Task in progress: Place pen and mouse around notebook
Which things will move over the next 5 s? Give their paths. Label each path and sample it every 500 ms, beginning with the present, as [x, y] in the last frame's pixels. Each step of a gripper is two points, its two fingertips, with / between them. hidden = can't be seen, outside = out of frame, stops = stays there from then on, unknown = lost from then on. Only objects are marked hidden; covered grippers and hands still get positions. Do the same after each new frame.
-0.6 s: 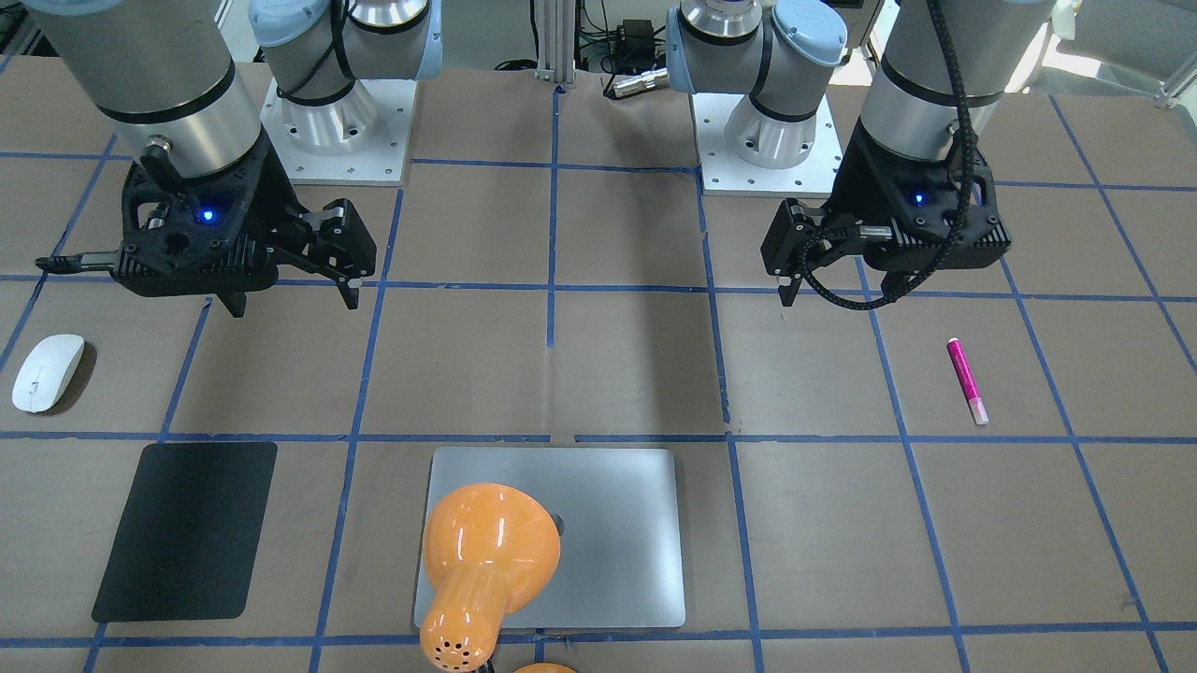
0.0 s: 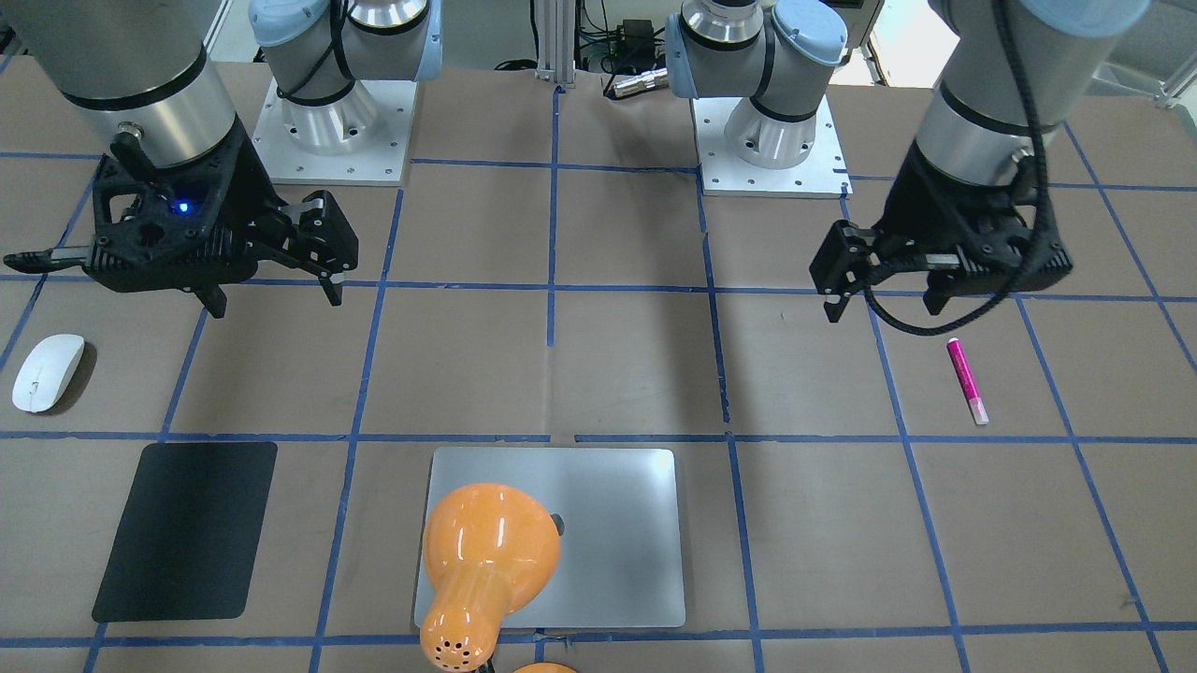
pink pen: [967, 381] [967, 381] [967, 381] [963, 381] [954, 380] [909, 380] [833, 376] [710, 367] [587, 357] [538, 352] [544, 350]
white computer mouse: [49, 372] [49, 372] [49, 372] [49, 372] [49, 372] [47, 373] [45, 380] [40, 397] [36, 414] [70, 444] [133, 484]
robot's left gripper: [925, 310]/[834, 316] [1020, 402]/[942, 402] [1020, 436]/[954, 431] [1004, 417]/[949, 416] [969, 408]/[957, 408] [963, 406]/[953, 407] [843, 406]/[836, 413] [658, 389]/[655, 399] [572, 364]/[570, 374] [575, 354]/[572, 364] [579, 352]/[574, 368]
robot's right gripper: [337, 301]/[232, 311] [307, 329]/[213, 332] [150, 361]/[68, 355] [67, 373]/outside [60, 379]/outside [86, 364]/[21, 361] [86, 368]/[25, 365] [75, 367]/[32, 364] [60, 392]/[12, 389] [128, 453]/[77, 451] [191, 484]/[140, 484]

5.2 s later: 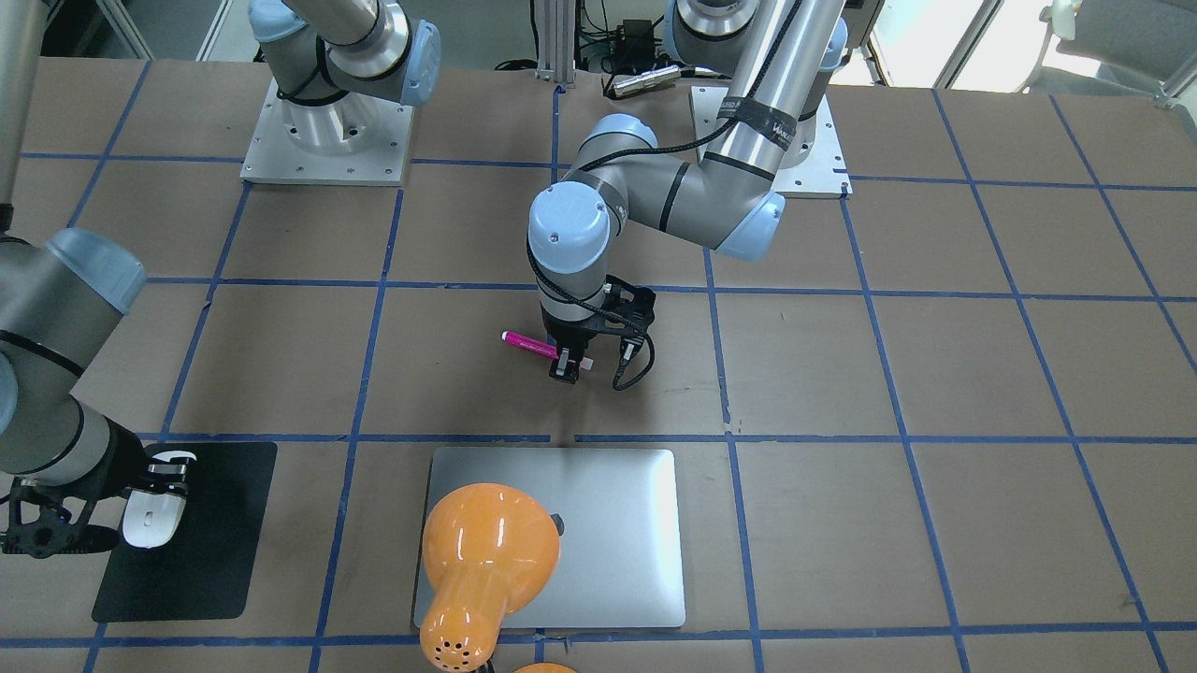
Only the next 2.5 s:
white computer mouse: [157, 499] [163, 510] [169, 520] stops
robot's left gripper: [580, 349]/[573, 374] [618, 340]/[585, 391] [770, 287]/[697, 316] [852, 301]/[758, 303] stops
robot's right gripper: [194, 490]/[144, 491] [204, 517]/[156, 516] [211, 521]/[140, 520] [253, 485]/[166, 493] [366, 318]/[273, 329] [352, 261]/[254, 269]

